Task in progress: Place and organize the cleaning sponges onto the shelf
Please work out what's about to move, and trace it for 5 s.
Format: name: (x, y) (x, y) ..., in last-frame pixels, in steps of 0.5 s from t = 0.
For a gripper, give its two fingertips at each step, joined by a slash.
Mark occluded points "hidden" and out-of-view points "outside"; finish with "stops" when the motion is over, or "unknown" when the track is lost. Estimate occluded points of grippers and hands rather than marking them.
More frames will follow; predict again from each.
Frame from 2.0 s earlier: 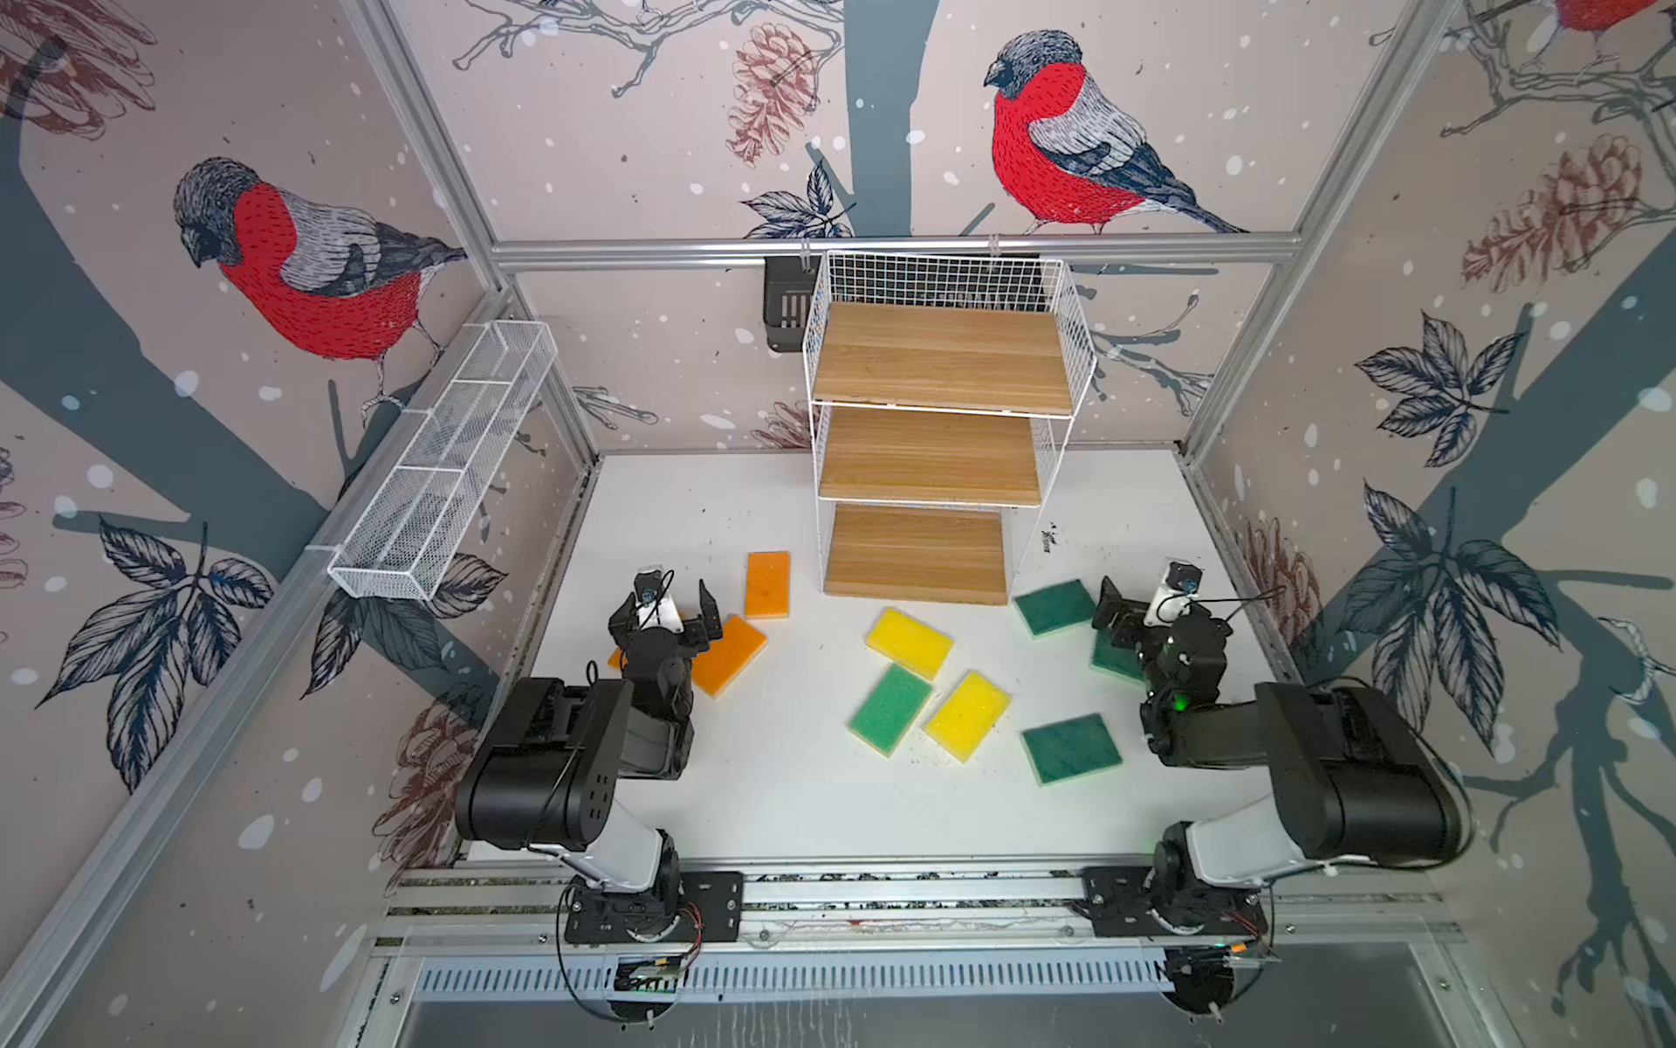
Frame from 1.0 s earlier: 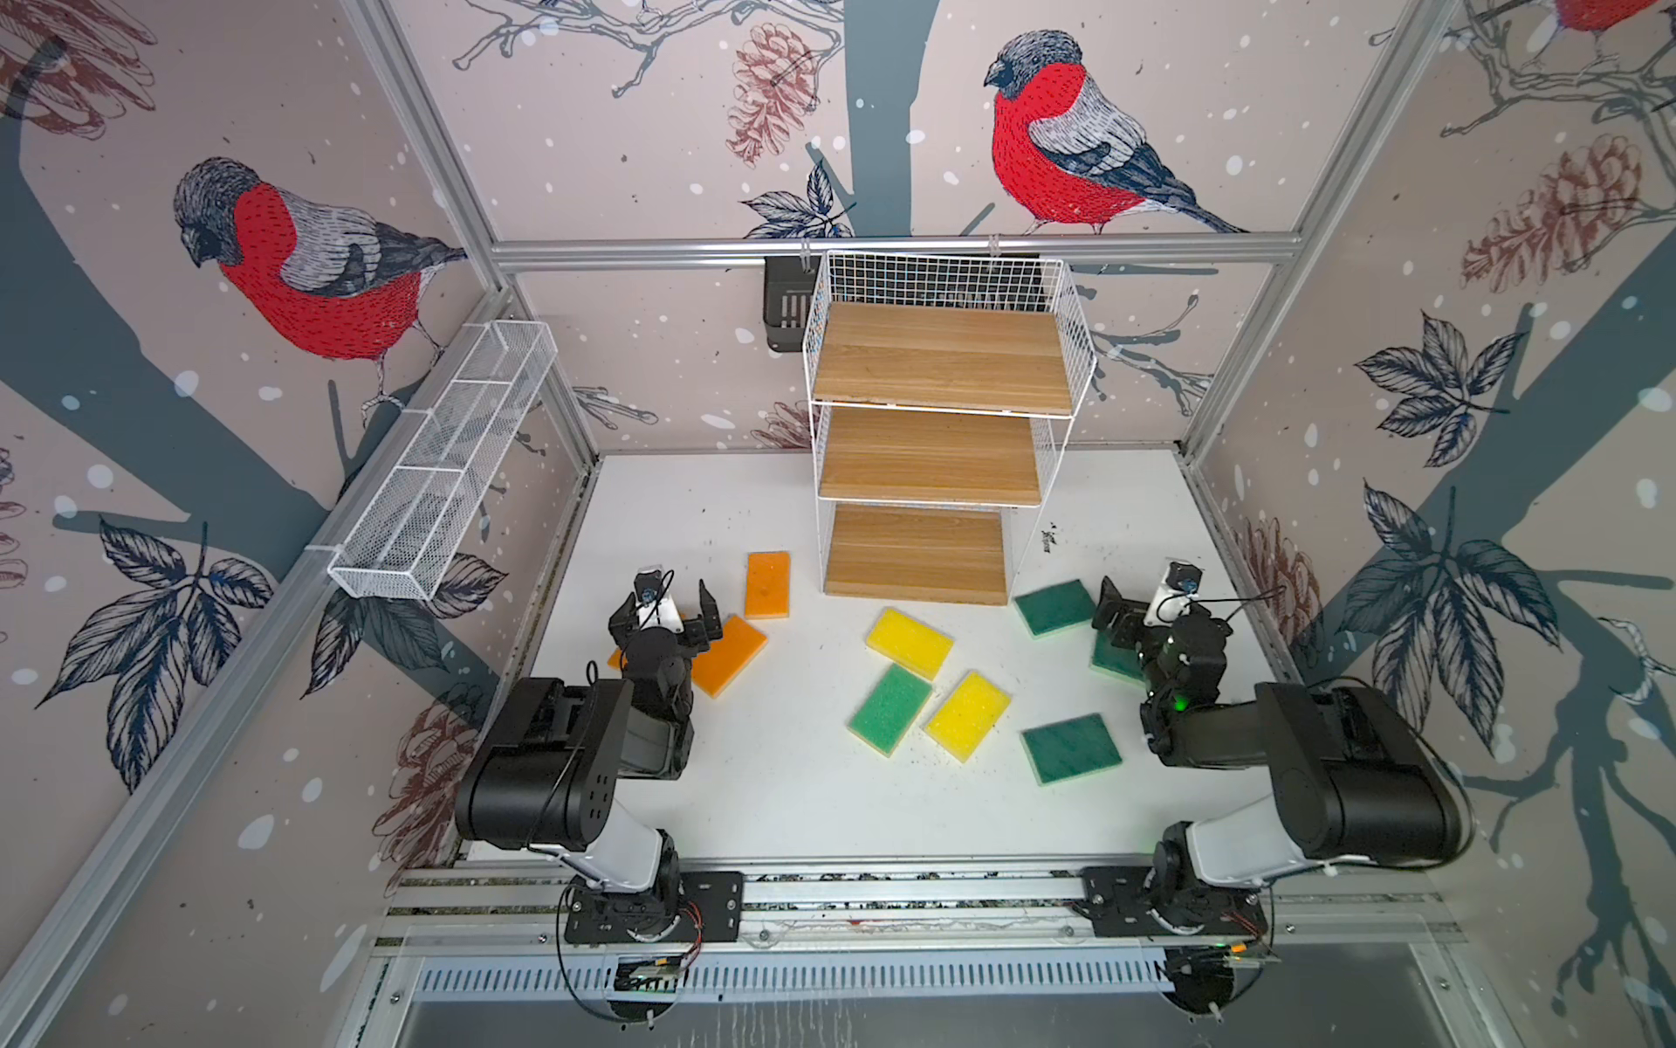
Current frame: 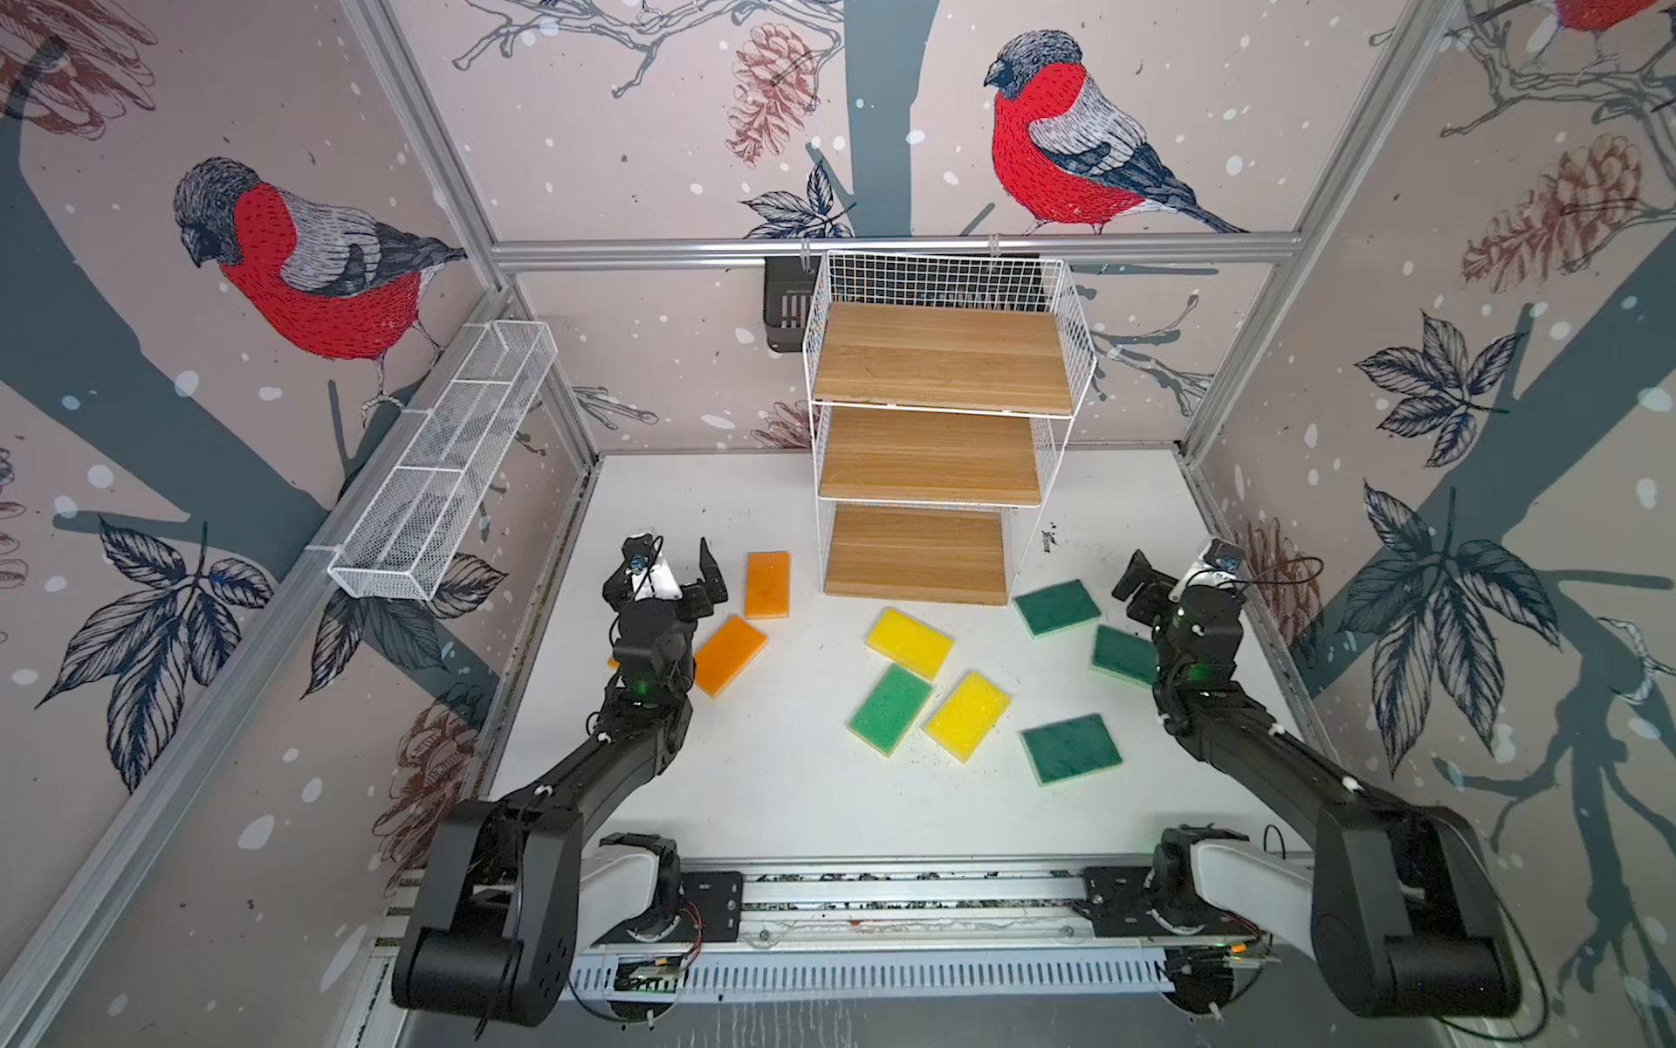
robot's left gripper: (635, 555)/(703, 541) (656, 560)/(711, 543) (668, 563)/(712, 544) (673, 571)/(711, 551) (679, 569)/(713, 552) (687, 571)/(718, 556) (693, 569)/(721, 556) (693, 570)/(721, 557) stops
robot's right gripper: (1137, 554)/(1202, 581) (1136, 577)/(1198, 614) (1083, 596)/(1127, 623) (1064, 605)/(1093, 626) (1062, 608)/(1083, 627) (1073, 600)/(1092, 620) (1073, 576)/(1091, 595) (1060, 555)/(1077, 573) (1064, 556)/(1092, 581) (1053, 585)/(1093, 612) (1036, 607)/(1082, 633)

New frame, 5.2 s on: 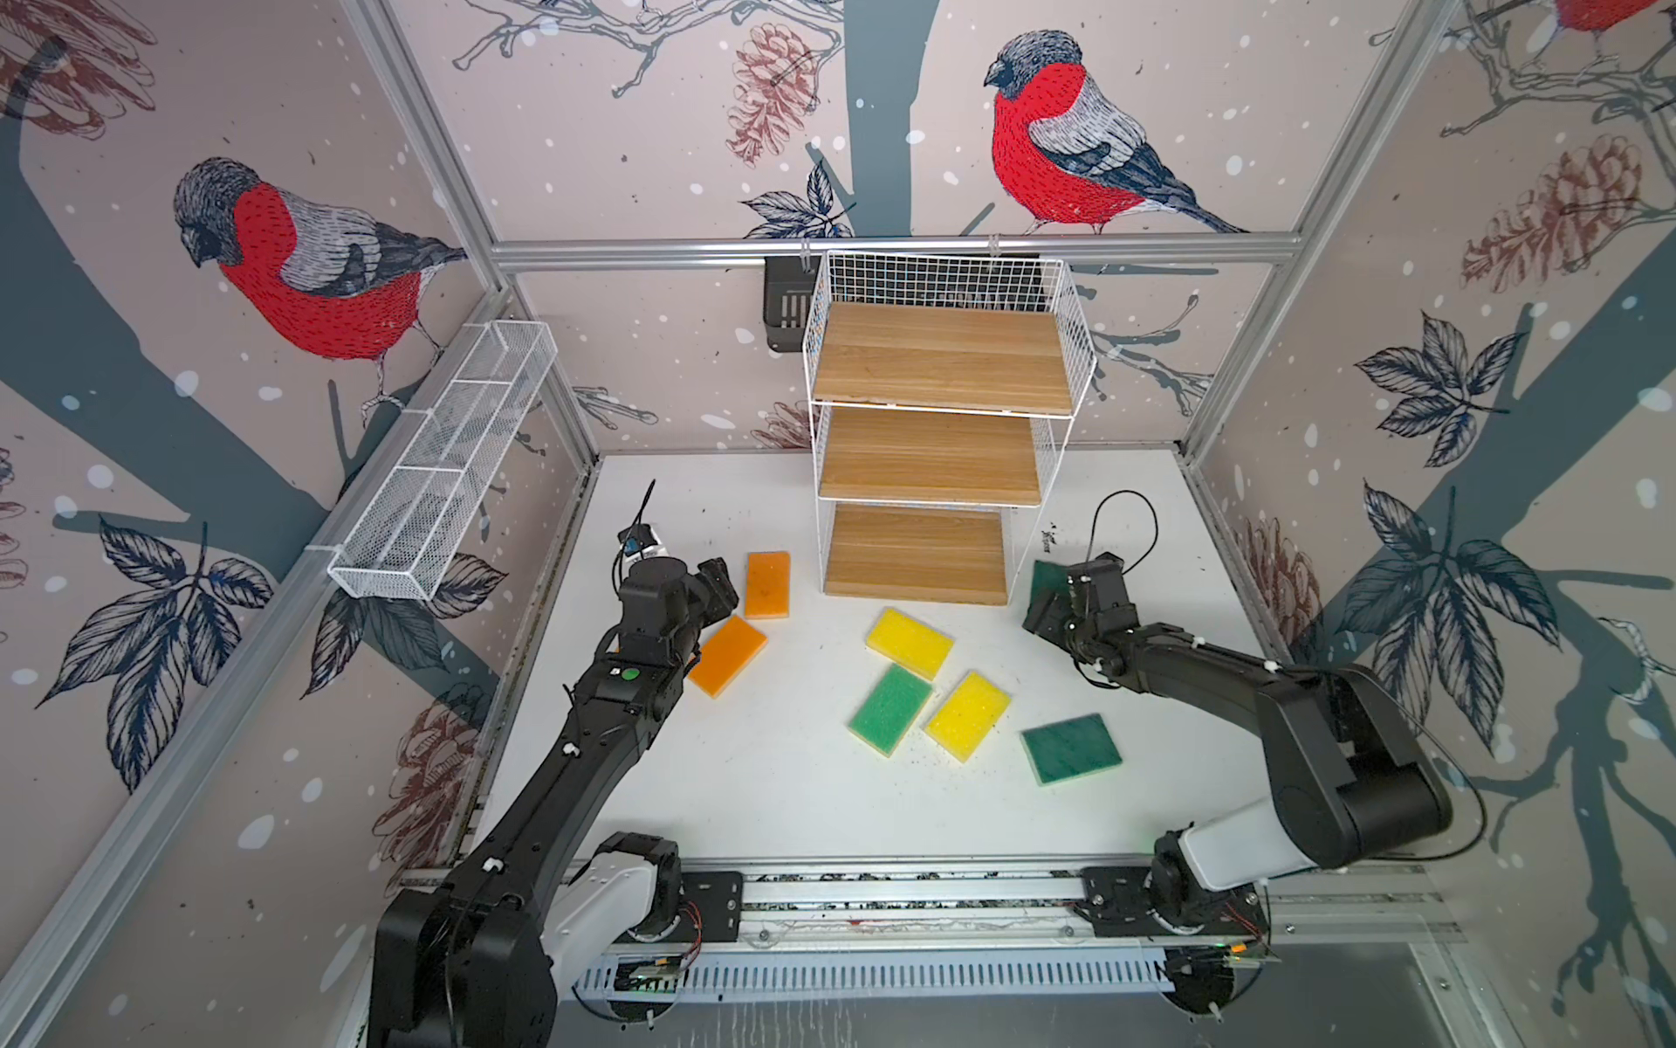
dark green sponge: (1053, 595) (1053, 595) (1053, 595) hidden hidden hidden hidden hidden (1005, 528) (1005, 451) (1023, 367)
robot's right gripper: (1030, 608)/(1078, 632) (1028, 605)/(1079, 626) (1026, 610)/(1079, 626) (1026, 610)/(1078, 622) (1029, 608)/(1072, 617) (1034, 619)/(1076, 627) (1018, 632)/(1063, 636) (1002, 610)/(1051, 613) (976, 571)/(1028, 572) (974, 493)/(1029, 491) (994, 408)/(1047, 412)

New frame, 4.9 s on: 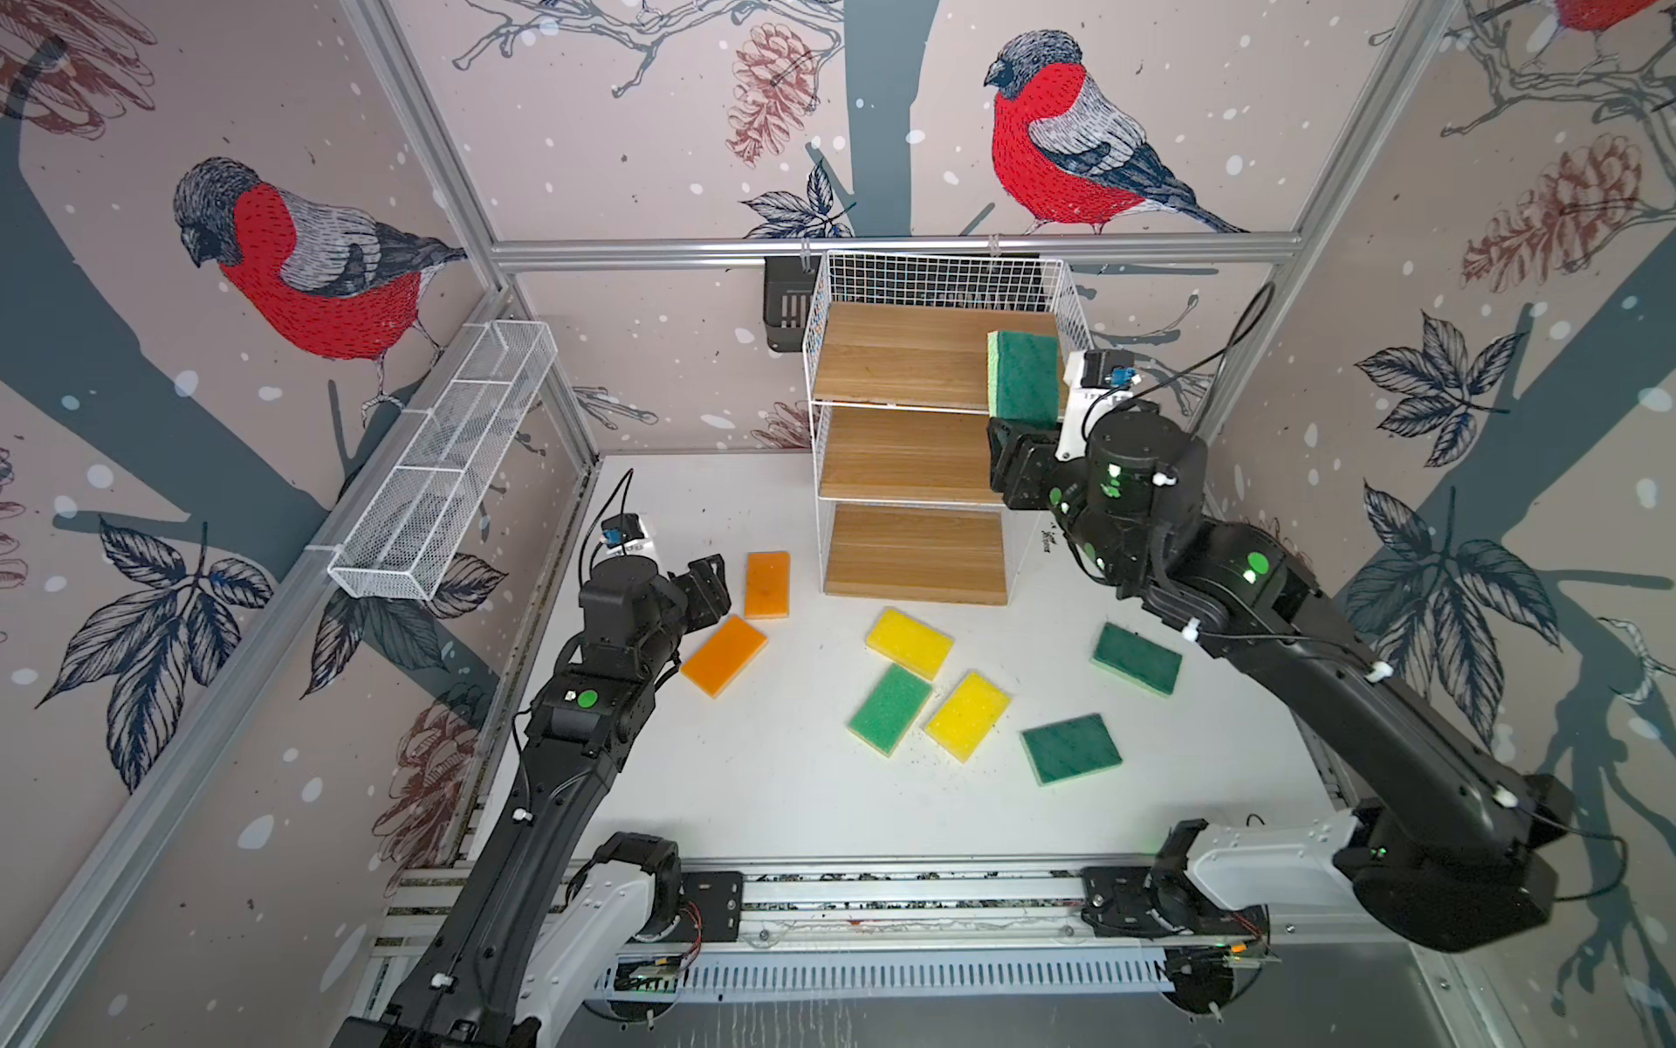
dark green sponge: (1024, 377) (1021, 336) (1018, 329) (1018, 330) (1027, 354) stops
robot's left gripper: (676, 575)/(720, 559) (677, 576)/(722, 560) (679, 579)/(723, 563) (685, 580)/(728, 564) (688, 583)/(732, 567) (688, 581)/(732, 566) (689, 581)/(732, 565) (689, 577)/(733, 563) (700, 594)/(744, 582) (717, 609)/(763, 600) (723, 618)/(768, 610)
robot's right gripper: (991, 423)/(1045, 425) (983, 377)/(1035, 382) (988, 366)/(1041, 371) (989, 362)/(1045, 366) (992, 365)/(1056, 368) (989, 366)/(1060, 370) (992, 368)/(1070, 371) (977, 387)/(1058, 387) (973, 444)/(1054, 441) (986, 515)/(1059, 519) (968, 600)/(1028, 616)

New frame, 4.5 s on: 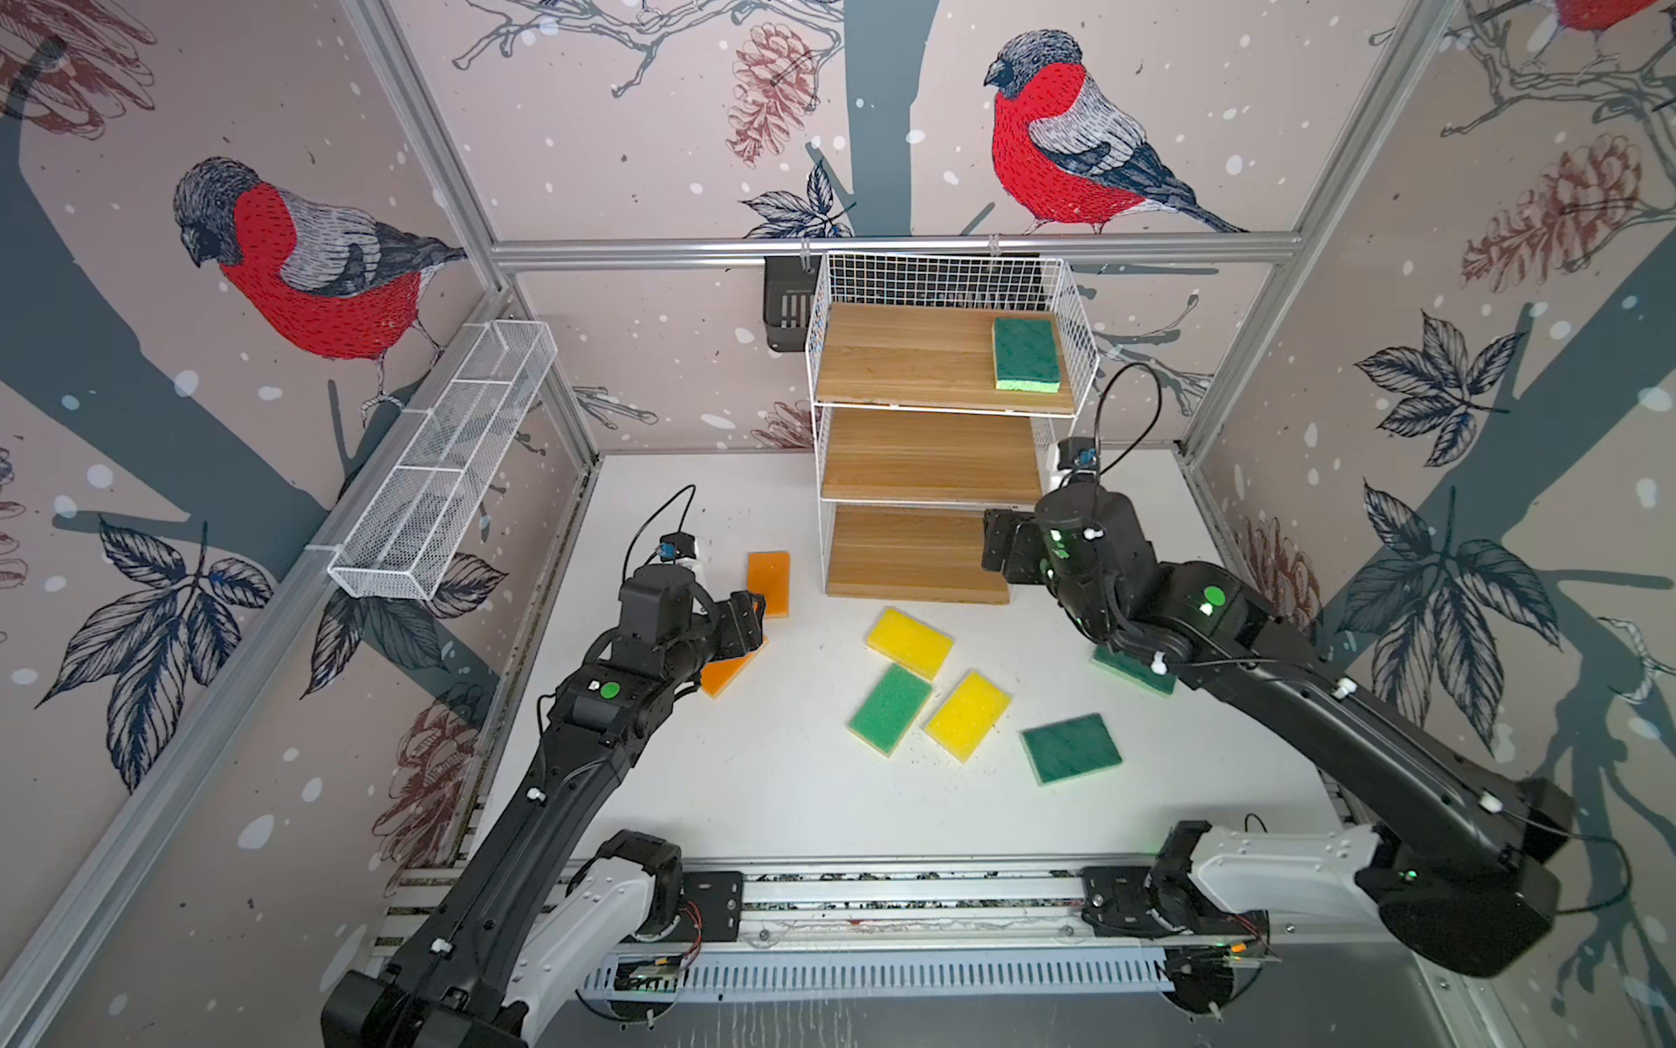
robot's left gripper: (717, 609)/(763, 600) (723, 618)/(768, 609) (731, 625)/(775, 616) (743, 629)/(785, 621) (746, 635)/(788, 627) (750, 642)/(791, 635) (785, 660)/(824, 658) stops
robot's right gripper: (986, 515)/(1059, 519) (968, 600)/(1028, 616) (944, 662)/(1000, 690) (931, 701)/(987, 734) (920, 714)/(976, 747) (928, 719)/(984, 752) (933, 721)/(989, 753) (936, 721)/(991, 749) (943, 723)/(997, 749) (962, 733)/(1021, 756) (956, 731)/(1017, 750)

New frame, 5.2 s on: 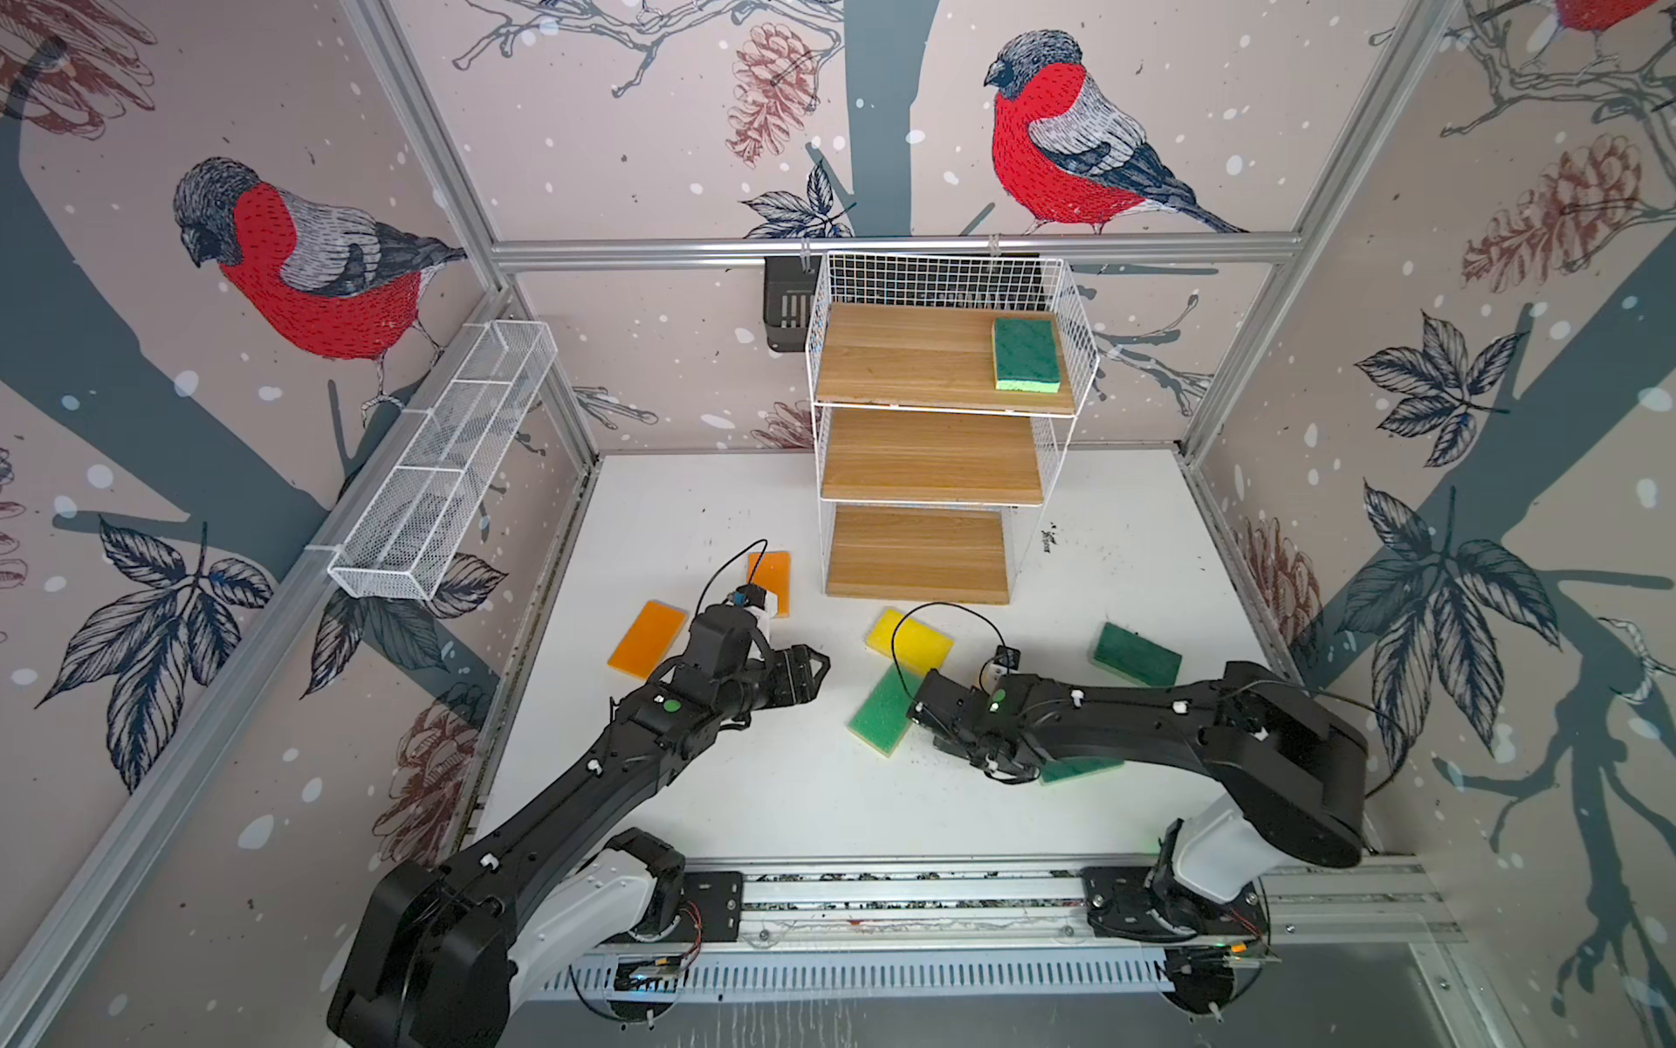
yellow sponge: hidden (979, 707) (981, 696) (982, 684) (985, 631) (966, 569) (960, 491) (953, 414) (973, 359) (961, 337) (953, 327)
robot's left gripper: (790, 669)/(829, 663) (790, 670)/(830, 665) (790, 659)/(829, 654) (790, 645)/(830, 641) (789, 628)/(831, 624) (786, 608)/(830, 607) (784, 590)/(829, 590) (782, 577)/(829, 579) (778, 565)/(825, 567) (777, 566)/(825, 566) (776, 552)/(823, 552)
robot's right gripper: (956, 730)/(1015, 748) (967, 733)/(1016, 747) (971, 739)/(1016, 749) (969, 715)/(1016, 724) (963, 669)/(1012, 674) (945, 611)/(997, 612) (916, 550)/(970, 547) (921, 459)/(978, 458) (943, 398)/(997, 401) (925, 383)/(981, 383) (911, 368)/(970, 369)

